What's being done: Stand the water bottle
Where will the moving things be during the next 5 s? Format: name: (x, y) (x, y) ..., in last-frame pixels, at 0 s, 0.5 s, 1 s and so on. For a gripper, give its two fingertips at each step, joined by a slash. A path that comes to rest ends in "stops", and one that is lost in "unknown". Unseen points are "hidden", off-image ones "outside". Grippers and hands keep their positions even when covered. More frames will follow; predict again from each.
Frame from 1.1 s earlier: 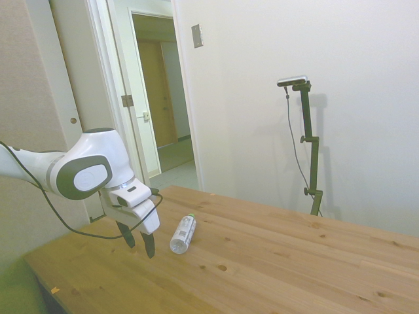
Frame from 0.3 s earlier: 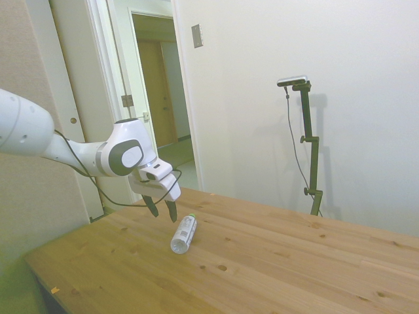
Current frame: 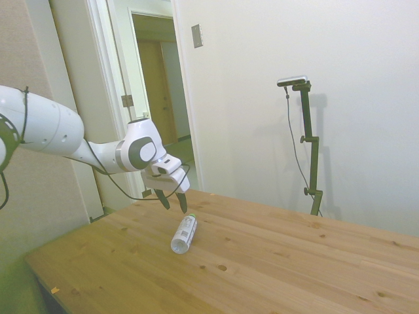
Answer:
water bottle with green cap: (183, 234) (183, 234) (183, 234) (185, 234) (182, 235) (178, 231) (185, 212) (200, 201) (215, 198) (230, 194) (241, 198)
gripper: (184, 210)/(169, 207) (200, 211)/(185, 208) (202, 221)/(187, 218) (204, 220)/(190, 218) (204, 223)/(191, 221) (201, 221)/(197, 219) (200, 187)/(196, 185) (213, 169)/(209, 168) (227, 164)/(224, 162) (233, 170)/(229, 168) (244, 172)/(241, 170)

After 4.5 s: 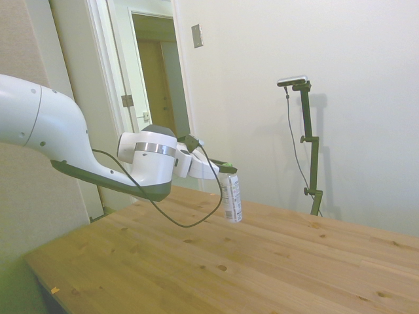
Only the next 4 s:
water bottle with green cap: (230, 194) (241, 198) (251, 202) (261, 206) stops
gripper: (233, 170)/(229, 168) (244, 172)/(241, 170) (260, 180)/(257, 178) (264, 182)/(260, 180) (263, 182)/(259, 180) (262, 185)/(255, 180) (241, 180)/(229, 171) (201, 215)/(189, 203) (174, 221)/(162, 208)

